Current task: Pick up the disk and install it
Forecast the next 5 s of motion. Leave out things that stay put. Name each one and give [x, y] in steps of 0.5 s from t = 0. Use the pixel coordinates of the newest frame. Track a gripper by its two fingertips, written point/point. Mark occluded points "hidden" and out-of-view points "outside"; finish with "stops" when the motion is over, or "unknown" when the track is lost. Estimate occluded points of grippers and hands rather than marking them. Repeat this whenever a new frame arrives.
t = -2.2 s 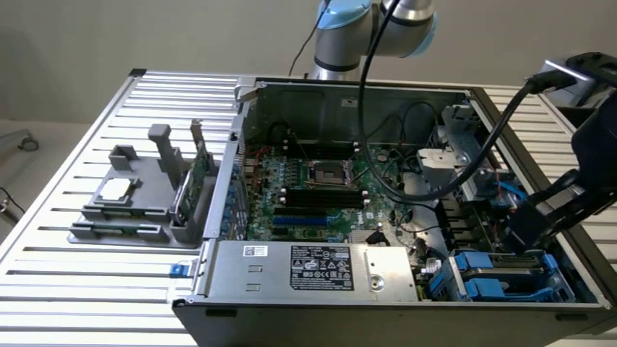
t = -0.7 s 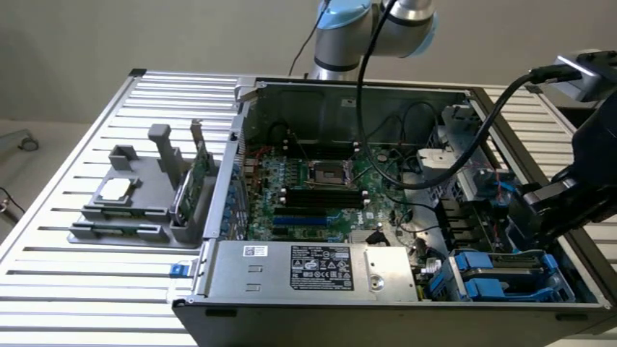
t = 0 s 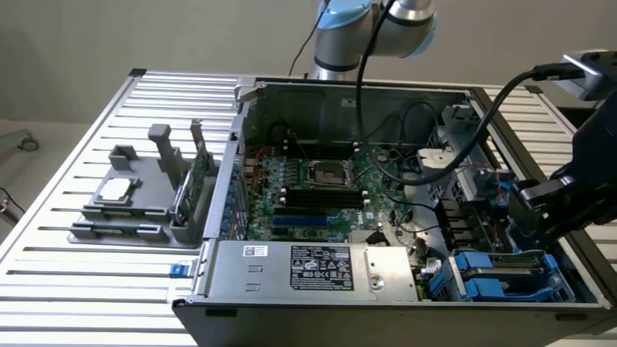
gripper: [540, 237]/[519, 240] [541, 236]/[519, 238] [543, 234]/[521, 236] [544, 233]/[522, 235] [545, 233]/[522, 234] [543, 234]/[520, 234] [544, 234]/[513, 233] [542, 234]/[510, 233] [537, 233]/[513, 232] [533, 230]/[515, 229] [528, 225]/[515, 224]

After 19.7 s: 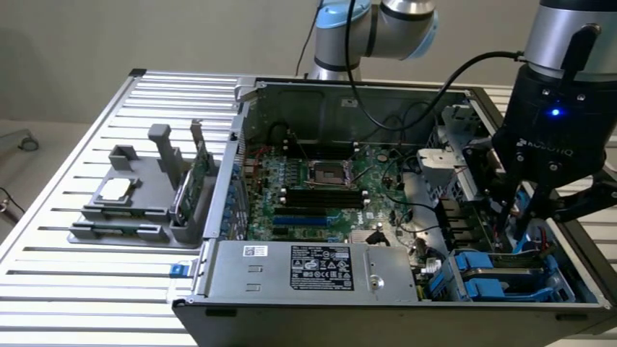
gripper: [518, 233]/[502, 227] [516, 233]/[501, 227] [517, 233]/[502, 227] [523, 239]/[507, 233] [527, 245]/[511, 238] [533, 240]/[516, 233] stops

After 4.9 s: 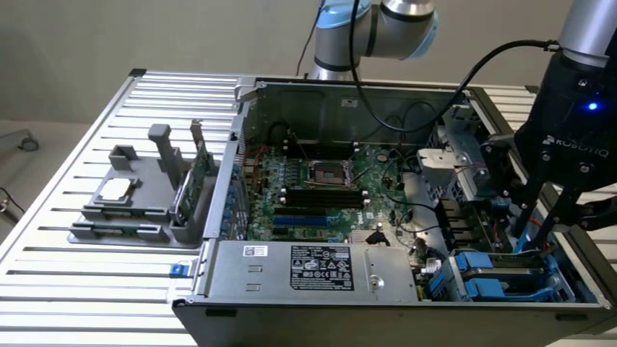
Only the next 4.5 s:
gripper: [537, 240]/[520, 232] [537, 238]/[521, 230] [544, 242]/[526, 234] [551, 249]/[525, 237] [550, 254]/[525, 241] [548, 259]/[523, 246] stops

